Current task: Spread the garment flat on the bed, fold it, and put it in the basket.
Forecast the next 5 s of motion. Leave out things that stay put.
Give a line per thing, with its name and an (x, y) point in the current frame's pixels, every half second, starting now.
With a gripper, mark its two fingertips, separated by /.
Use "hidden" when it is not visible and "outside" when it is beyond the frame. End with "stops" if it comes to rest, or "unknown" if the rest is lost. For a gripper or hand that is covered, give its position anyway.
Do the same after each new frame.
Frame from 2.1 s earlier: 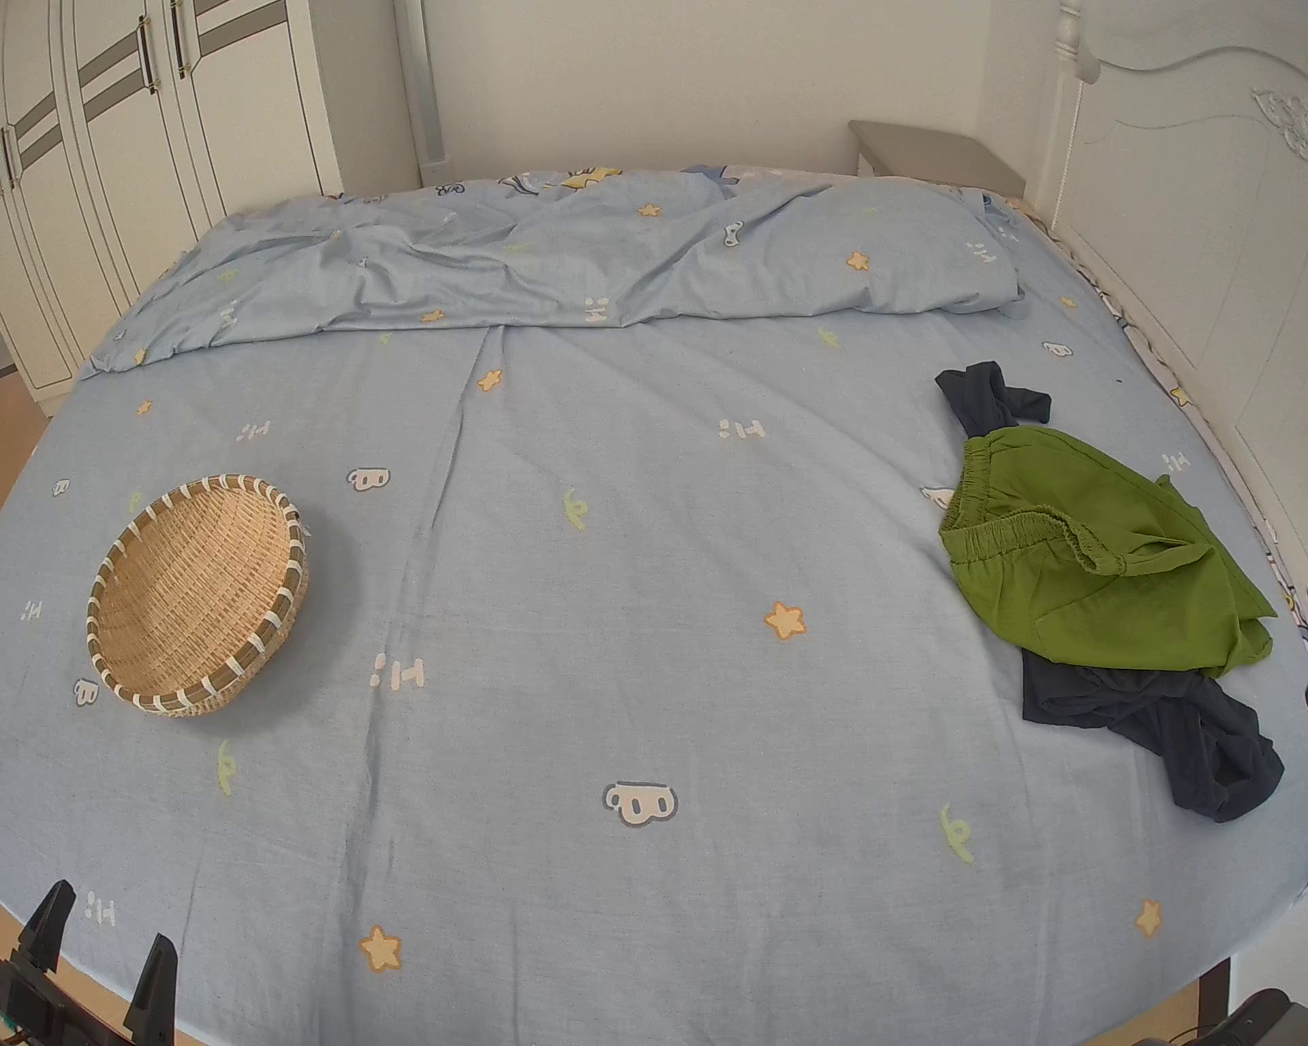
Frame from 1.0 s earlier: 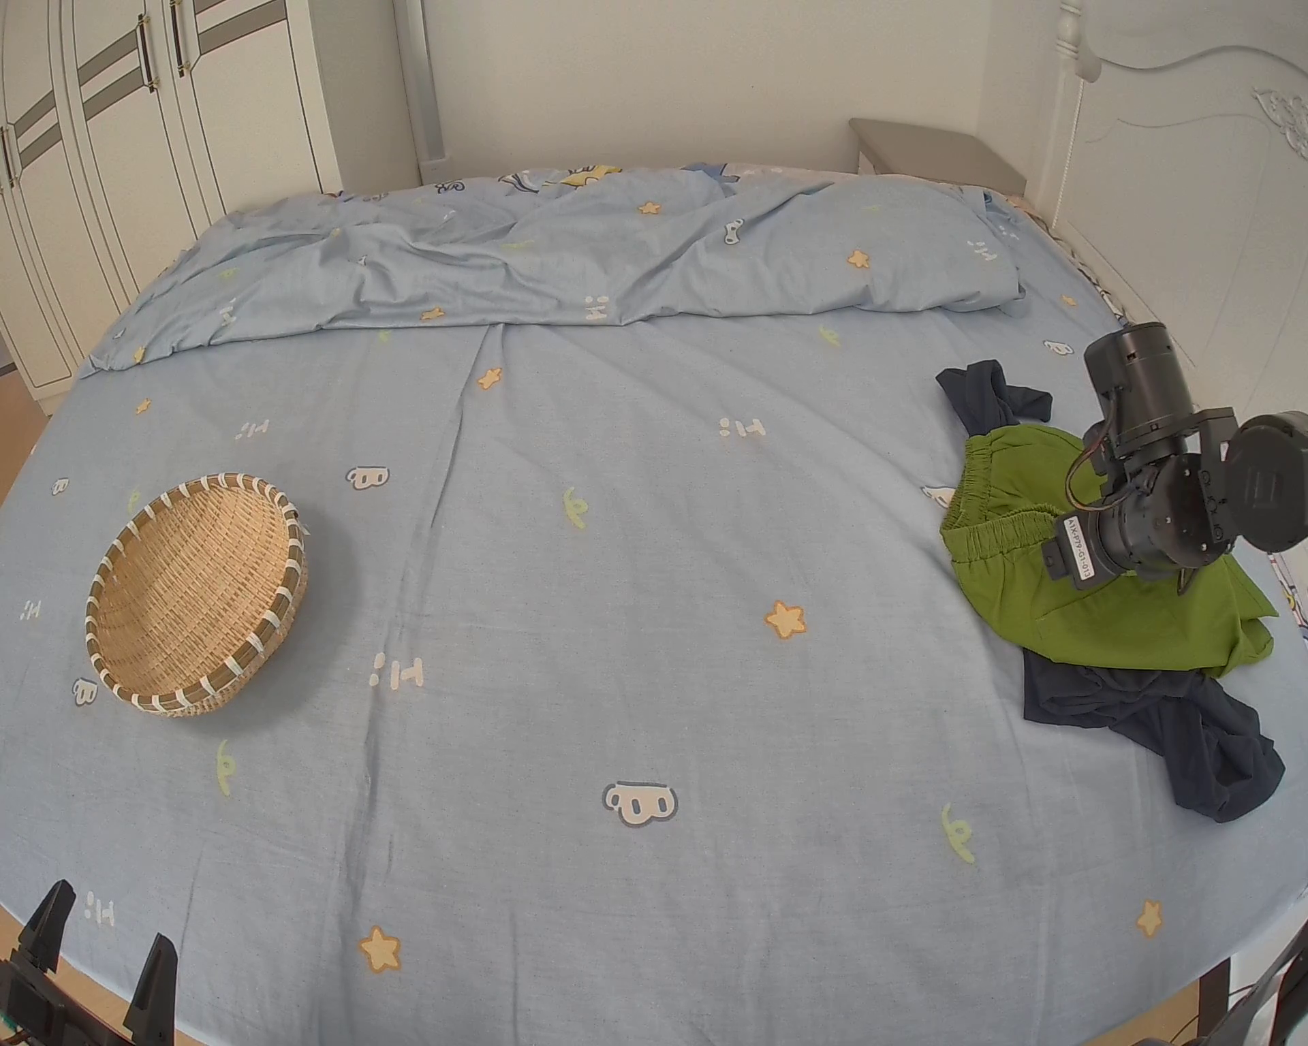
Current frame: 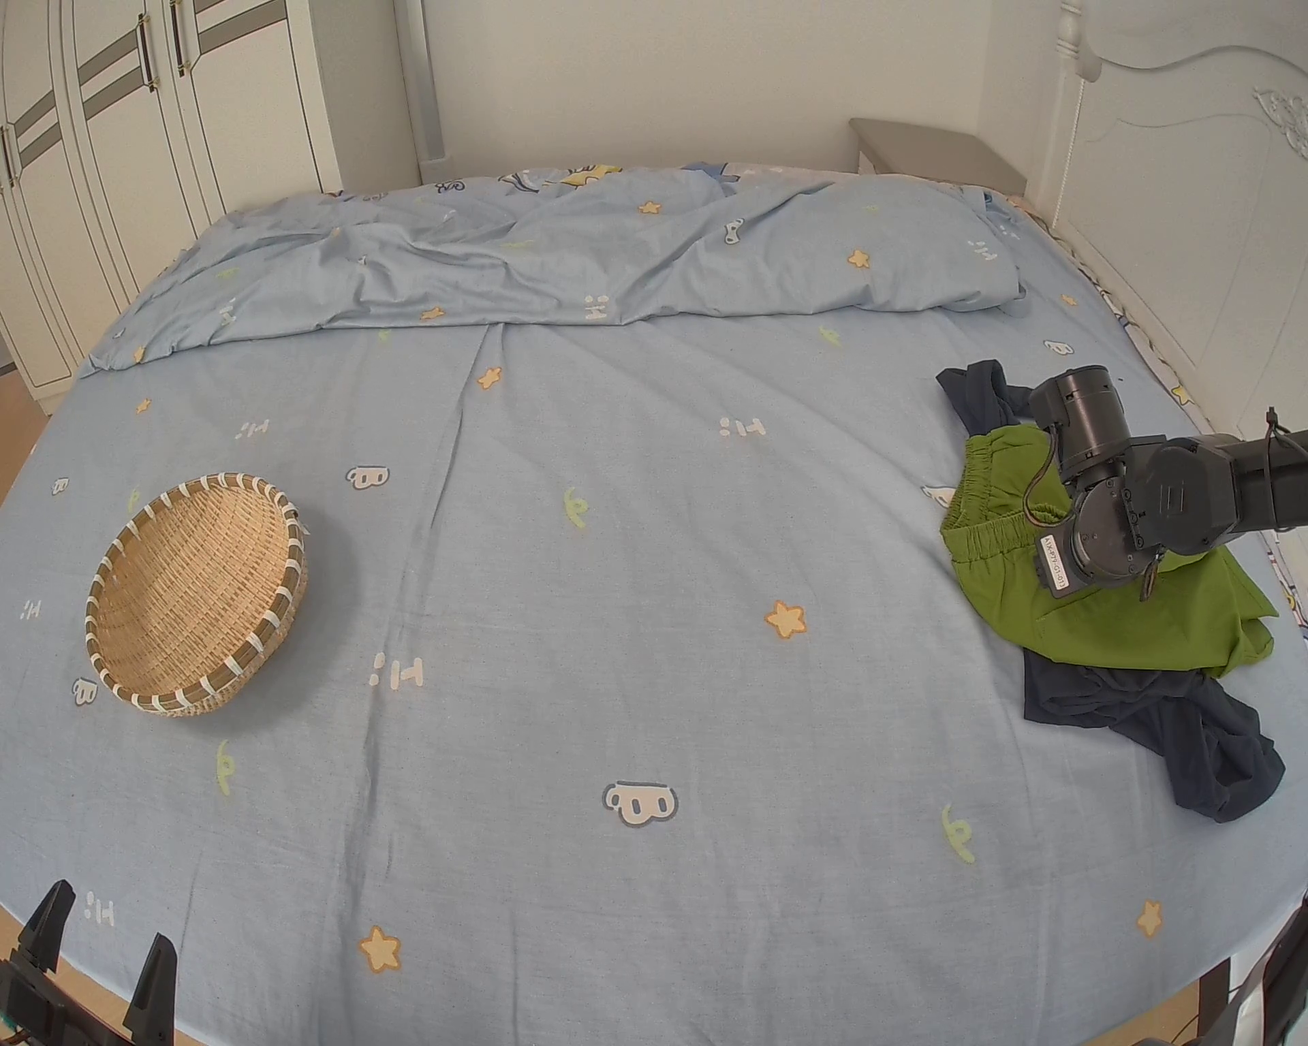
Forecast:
green drawstring shorts: (1093, 556) (1095, 556) (1092, 567) (1089, 578) (1078, 586) (1036, 597) (952, 626) (866, 666) (809, 702) (779, 769) (777, 784)
robot's right gripper: (1051, 568)/(1127, 530) (1085, 544)/(1095, 539) (1085, 534)/(1097, 528) (1010, 566)/(1025, 564) (983, 567)/(999, 564) (947, 575)/(965, 572) (788, 516)/(810, 516) (608, 591)/(634, 589) (467, 643)/(490, 643) (383, 739)/(567, 723) (665, 579)/(835, 600)

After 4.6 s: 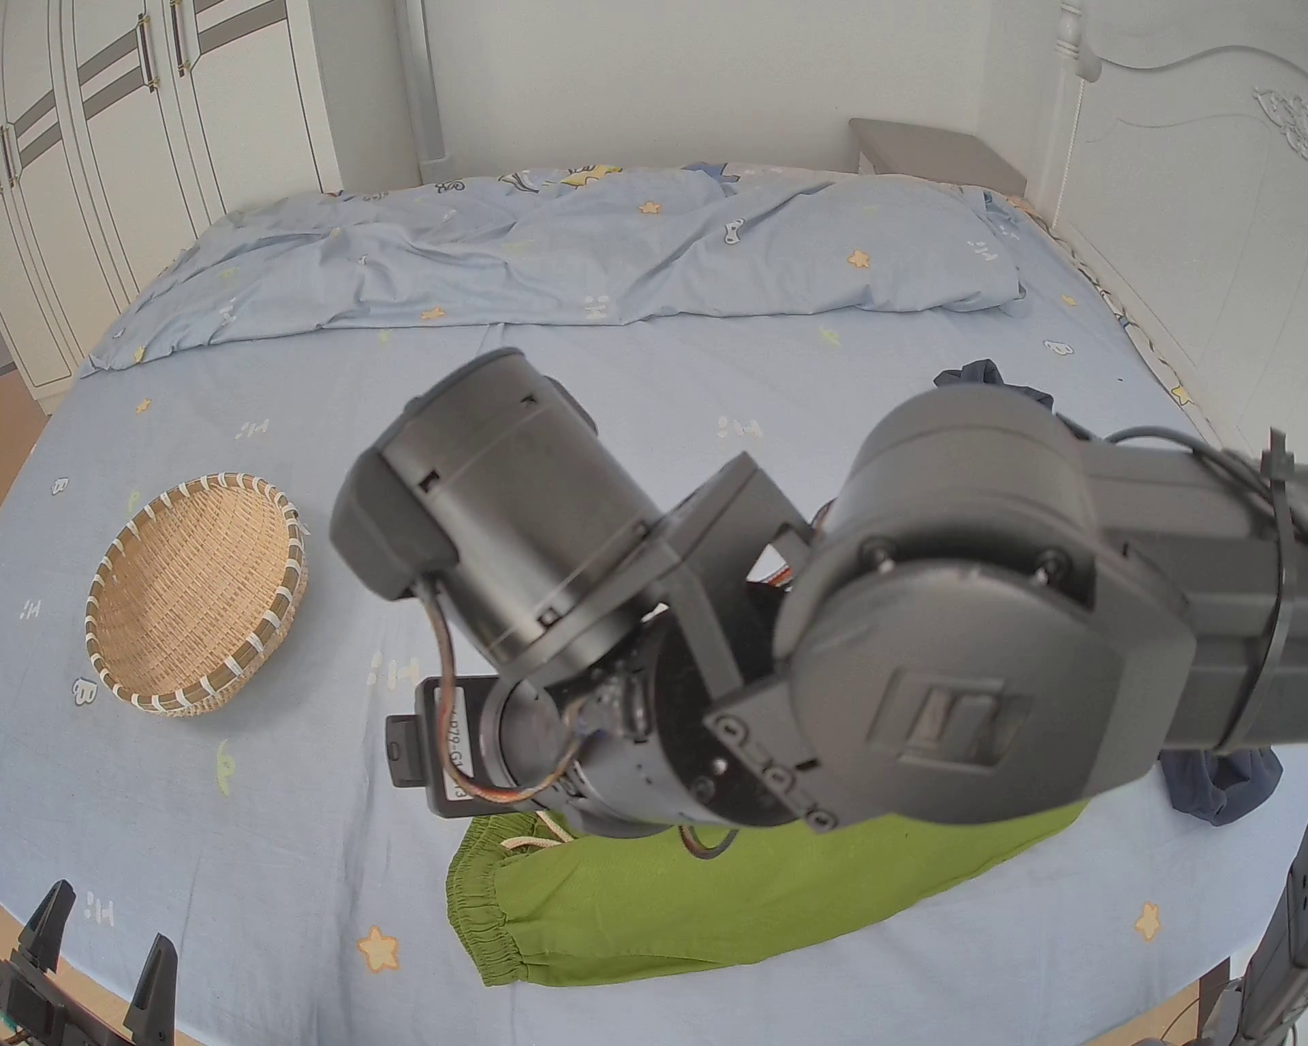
green drawstring shorts: (775, 784) (778, 784) (781, 783) (783, 782) (783, 782) (783, 782) (783, 782) (782, 783) (766, 772) (725, 761) (696, 772)
robot's left gripper: (63, 877)/(157, 933) (64, 877)/(158, 933) (33, 846)/(111, 910) (244, 894)/(271, 983) (393, 1004)/outside (436, 944)/(497, 999) (481, 944)/(541, 1000) (507, 937)/(541, 969) (498, 908)/(505, 911) (362, 813)/(367, 810) (344, 856)/(349, 854)
robot's right gripper: (403, 748)/(585, 731) (763, 554)/(913, 589) (1070, 609)/(1136, 660) (1115, 612)/(1167, 659) (1118, 625)/(1168, 667) (1116, 633)/(1165, 672) (1114, 635)/(1163, 674) (1114, 635)/(1163, 674) (1113, 637)/(1162, 676) (1090, 773)/(1149, 771) (1053, 900)/(1121, 874)

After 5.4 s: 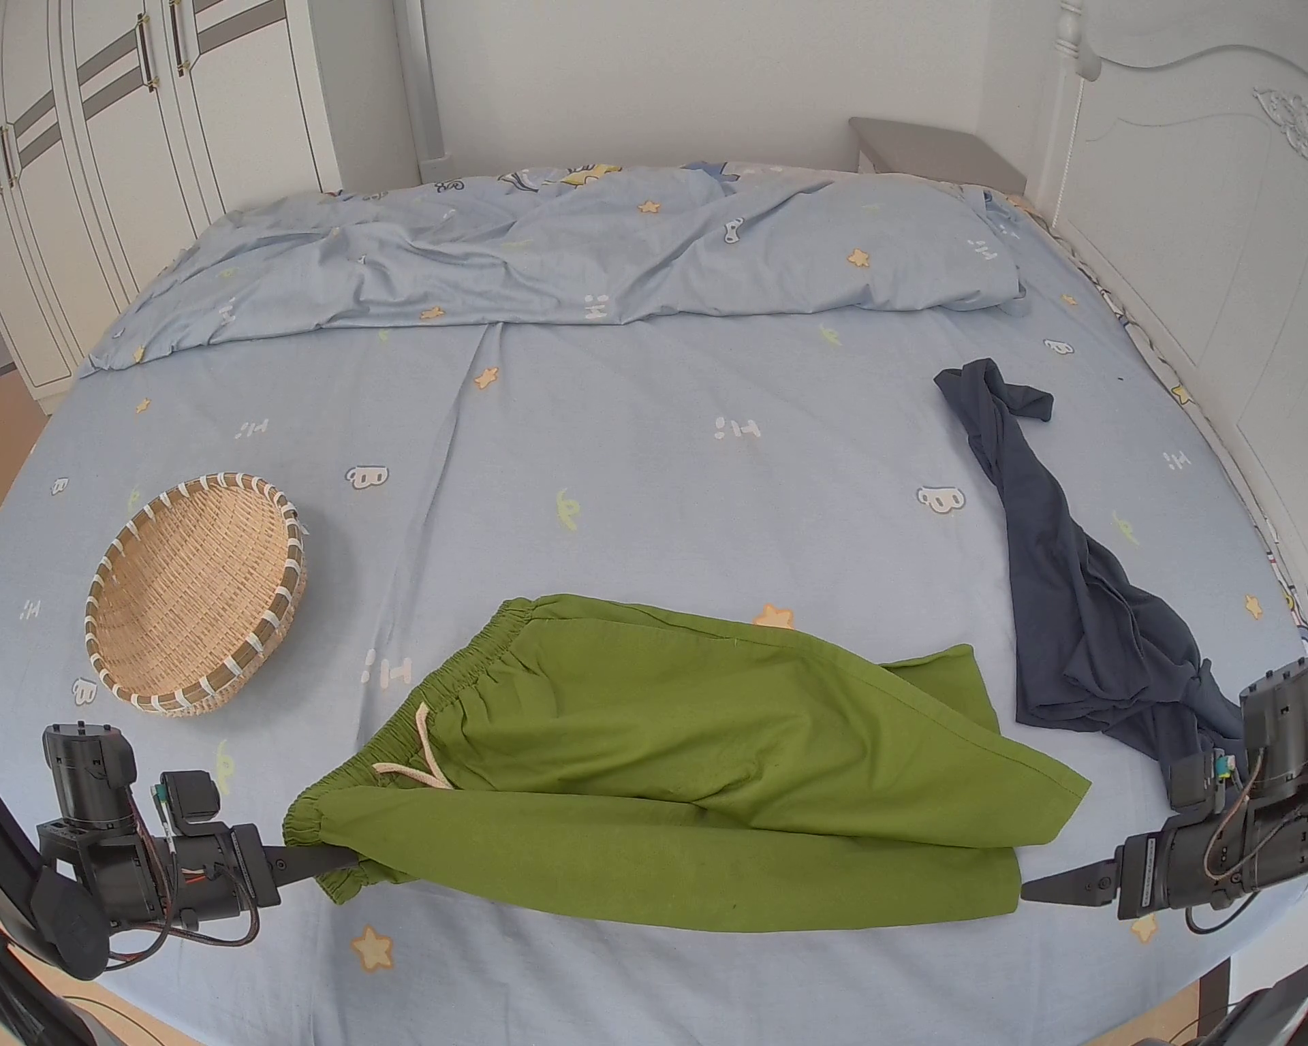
green drawstring shorts: (693, 770) (693, 770) (692, 770) (691, 765) (706, 730) (704, 720) (689, 735) stops
robot's right gripper: (1019, 892)/(1087, 877) (1005, 808)/(1070, 809) (1022, 788)/(1037, 789) (1025, 750)/(1030, 751) (1028, 456)/(1033, 459) (944, 337)/(997, 368) (941, 439)/(1006, 476) (963, 660)/(1017, 684) (952, 689)/(999, 704) (925, 698)/(973, 710) (927, 710)/(957, 719)

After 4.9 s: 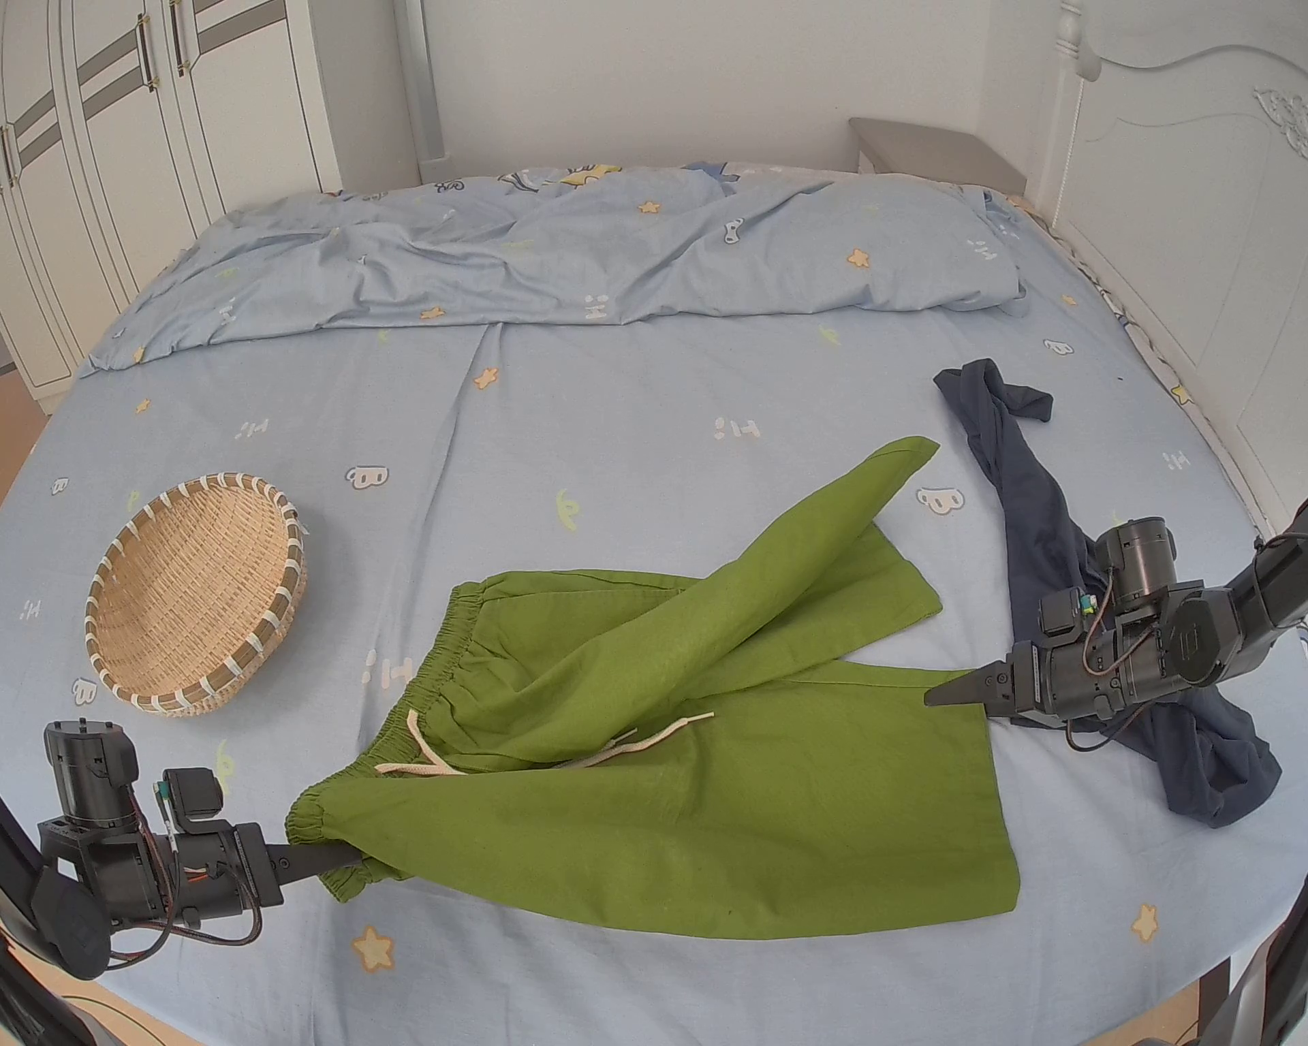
green drawstring shorts: (689, 738) (691, 733) (692, 702) (688, 695) (687, 696) (687, 697) (687, 697) (687, 697) (687, 702) (688, 708) (689, 715)
robot's left gripper: (345, 845)/(350, 843) (345, 845)/(350, 844) (347, 845)/(352, 844) (357, 842)/(362, 841) (362, 853)/(367, 852) (361, 854)/(366, 852) (361, 855)/(366, 853) (361, 853)/(366, 851) (361, 853)/(366, 851) (361, 854)/(366, 852) (359, 892)/(364, 890)
robot's right gripper: (920, 705)/(963, 717) (944, 700)/(947, 701) (936, 559)/(939, 561) (913, 561)/(919, 565) (926, 536)/(970, 572) (967, 713)/(1012, 742) (952, 822)/(999, 834) (936, 798)/(983, 814) (927, 785)/(970, 809) (962, 795)/(966, 797) (977, 829)/(981, 831)

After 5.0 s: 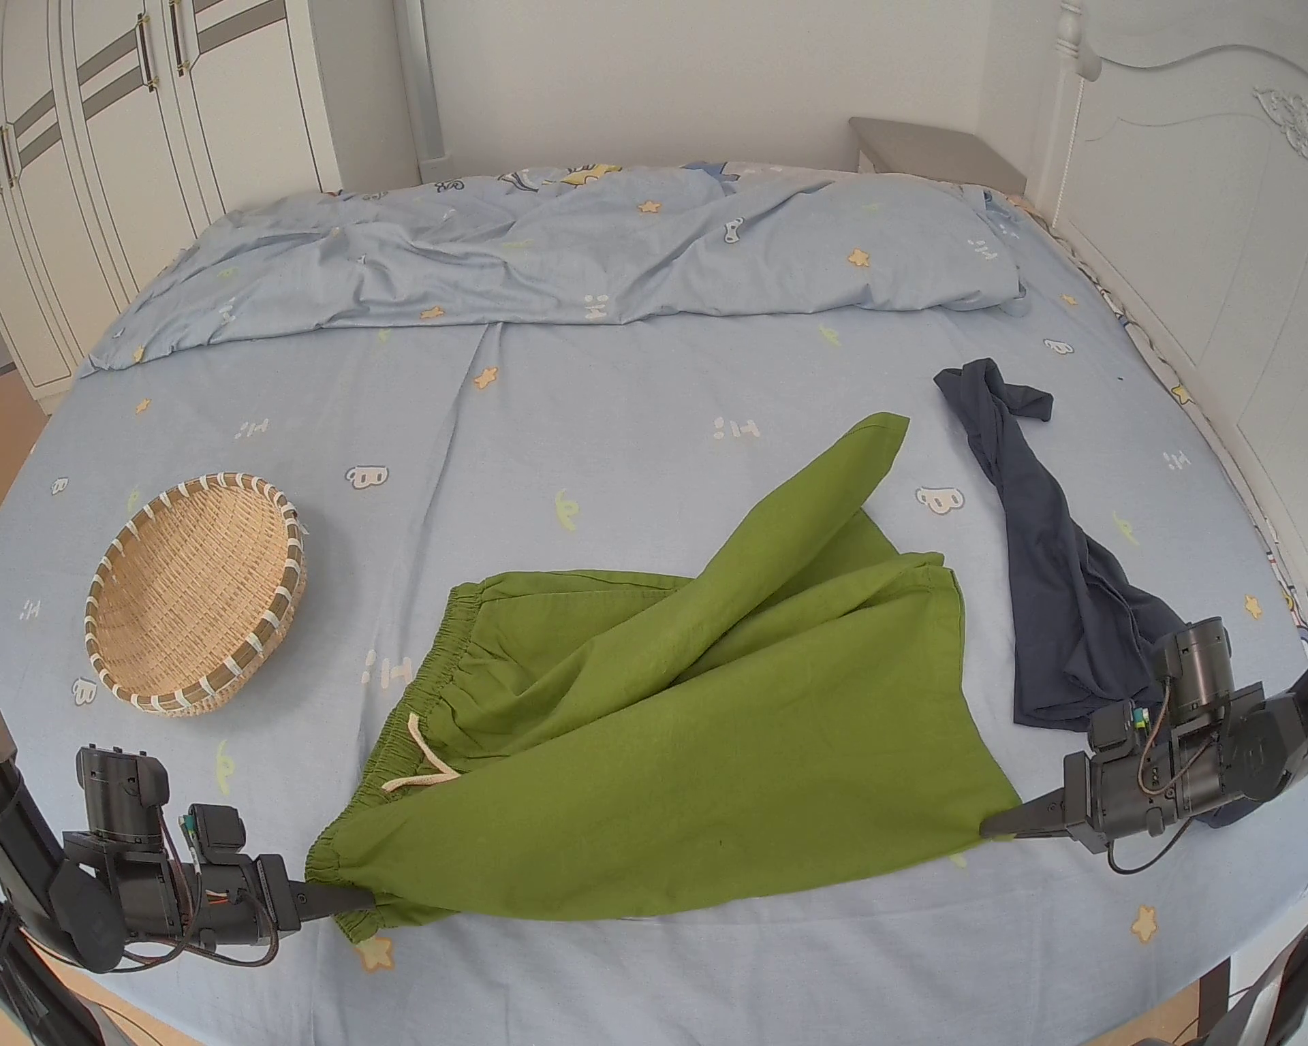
green drawstring shorts: (689, 715) (691, 778) (693, 797) (695, 805) stops
robot's left gripper: (359, 892)/(364, 890) (355, 975)/(362, 976) (356, 979)/(362, 981) (347, 1000)/(353, 1000) (336, 998)/(343, 998) (313, 1005)/(373, 1014) (297, 974)/(356, 983) (266, 753)/(319, 729) (304, 650)/(357, 603) (321, 655)/(375, 607) (323, 659)/(377, 611)
robot's right gripper: (977, 829)/(981, 831) (1017, 934)/(1022, 934) (1028, 992)/(1035, 991) (1029, 1004)/(1036, 1002) (1029, 1007)/(1035, 1004) (1018, 1011)/(1045, 1002) (1014, 981)/(1070, 959) (1075, 734)/(1122, 727) (962, 523)/(1017, 559) (883, 548)/(938, 588) (881, 575)/(937, 614)

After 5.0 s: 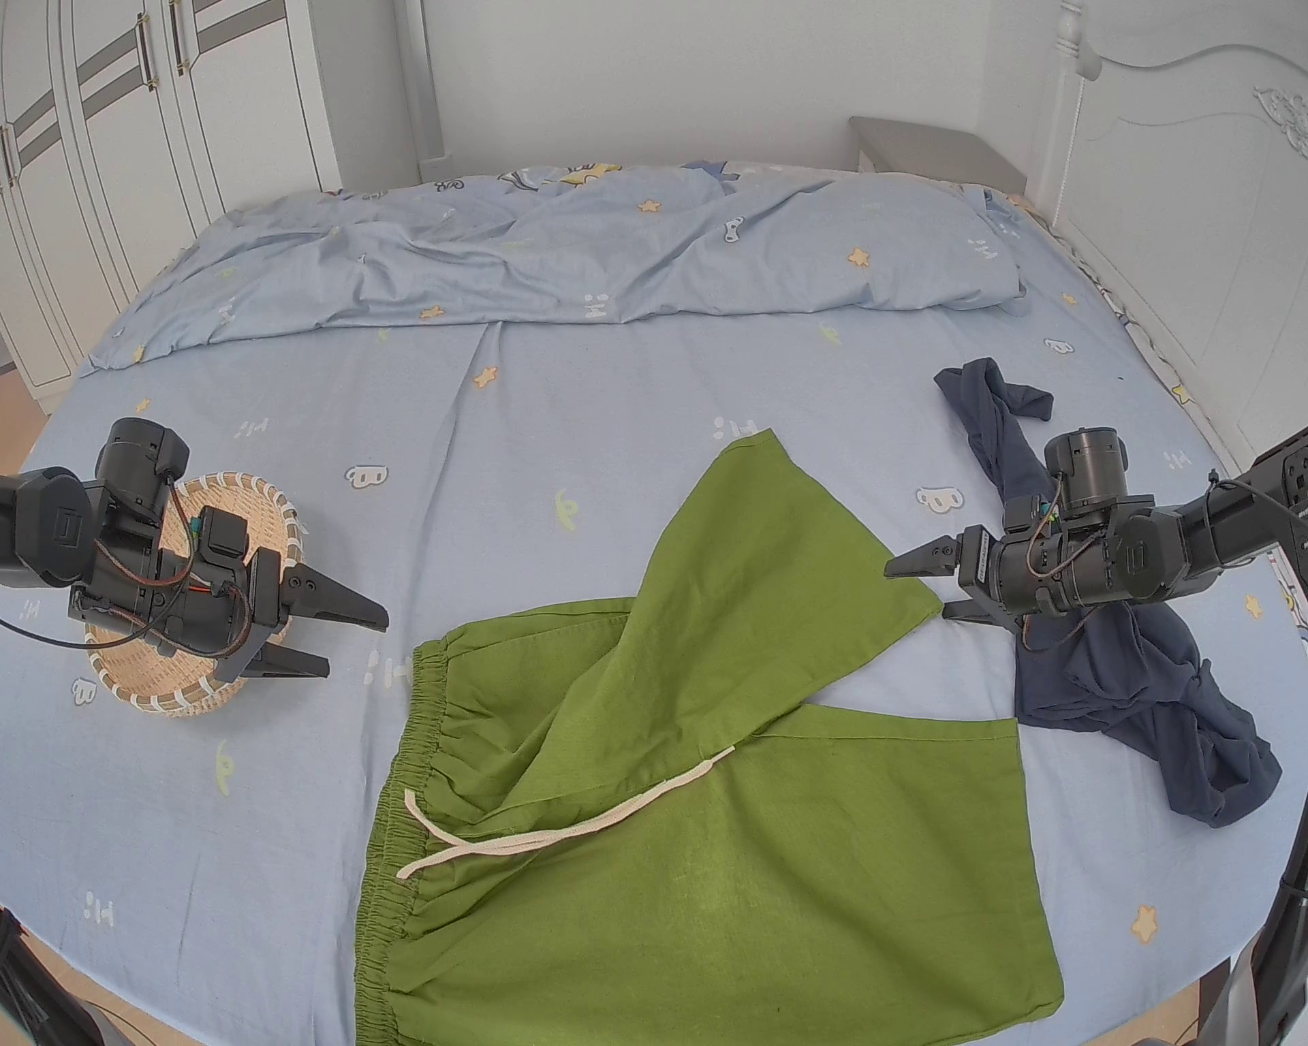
green drawstring shorts: (701, 811) (701, 811) (701, 811) (708, 812) (718, 814) stops
robot's left gripper: (323, 659)/(377, 611) (323, 660)/(377, 612) (323, 661)/(377, 613) (325, 666)/(379, 617) (330, 675)/(384, 627) (334, 677)/(388, 630) (336, 676)/(389, 629) (370, 645)/(424, 600) (408, 630)/(462, 590) (420, 651)/(474, 613) (436, 665)/(487, 632)
robot's right gripper: (881, 575)/(937, 614) (868, 576)/(924, 619) (904, 605)/(910, 609) (938, 639)/(944, 643) (994, 699)/(999, 703) (1007, 736)/(1012, 739) (990, 747)/(1032, 773) (1015, 557)/(1061, 593) (951, 400)/(1002, 435) (937, 427)/(989, 459) (933, 431)/(985, 463)

